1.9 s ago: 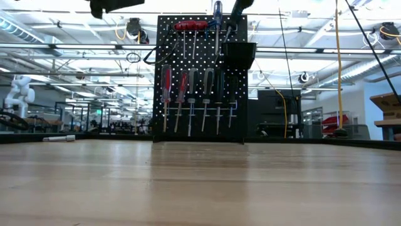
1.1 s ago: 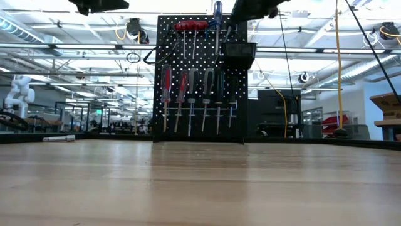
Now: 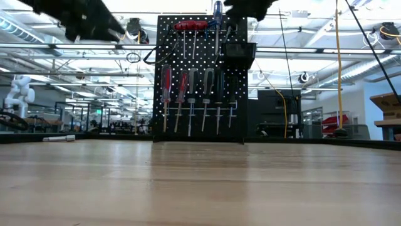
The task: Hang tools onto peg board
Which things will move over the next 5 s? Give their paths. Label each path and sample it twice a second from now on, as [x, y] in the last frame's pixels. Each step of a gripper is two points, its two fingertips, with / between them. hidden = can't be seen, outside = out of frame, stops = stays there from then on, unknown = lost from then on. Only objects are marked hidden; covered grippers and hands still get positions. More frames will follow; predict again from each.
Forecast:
white marker pen: [59, 138] [59, 138] [59, 138] [59, 138] [58, 138] [59, 139] [69, 129] [97, 79] [113, 30] [132, 1] [150, 2]
robot's left gripper: [121, 37]/[127, 30] [101, 97]/[110, 100] [74, 116]/[85, 120] [60, 129]/[72, 133] [60, 135]/[72, 137] [55, 143]/[66, 145] [72, 138]/[74, 138] [116, 77]/[116, 74] [137, 3]/outside outside outside
robot's right gripper: [224, 8]/[227, 16] [237, 27]/[226, 39] [235, 59]/[223, 66] [236, 64]/[224, 70] [236, 64]/[224, 70] [236, 64]/[224, 70] [233, 61]/[221, 67] [219, 44]/[206, 56] outside outside outside

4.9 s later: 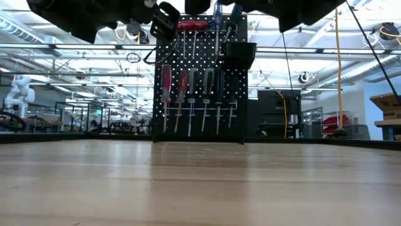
white marker pen: [150, 1] [153, 3] [151, 2] [156, 4] [187, 5] [227, 12] [239, 26] [239, 32] [238, 33] hidden hidden
robot's left gripper: outside outside outside outside [167, 58]/[146, 36] [185, 84]/[181, 76] [167, 34]/[172, 32] [153, 25]/[154, 20] [155, 27]/[155, 22] [155, 27]/[155, 22] [156, 24]/[157, 18]
robot's right gripper: outside outside outside outside outside outside [237, 17]/[239, 18] [237, 23]/[239, 24] [236, 23]/[238, 24] [233, 22]/[241, 25] [232, 27]/[239, 31]

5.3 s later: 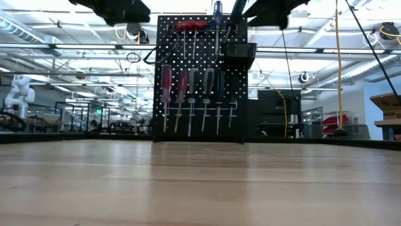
robot's left gripper: [152, 19]/[152, 13] [134, 11]/[134, 4] [126, 24]/[126, 18] [106, 18]/[103, 8] [105, 30]/[102, 21] [106, 45]/[103, 38] [103, 63]/[95, 52] [107, 66]/[102, 59] stops
robot's right gripper: [240, 19]/[244, 26] [283, 2]/[283, 15] [296, 11]/[292, 25] [309, 20]/[304, 32] [323, 28]/[312, 41] [321, 45]/[311, 57] [318, 58]/[308, 69] stops

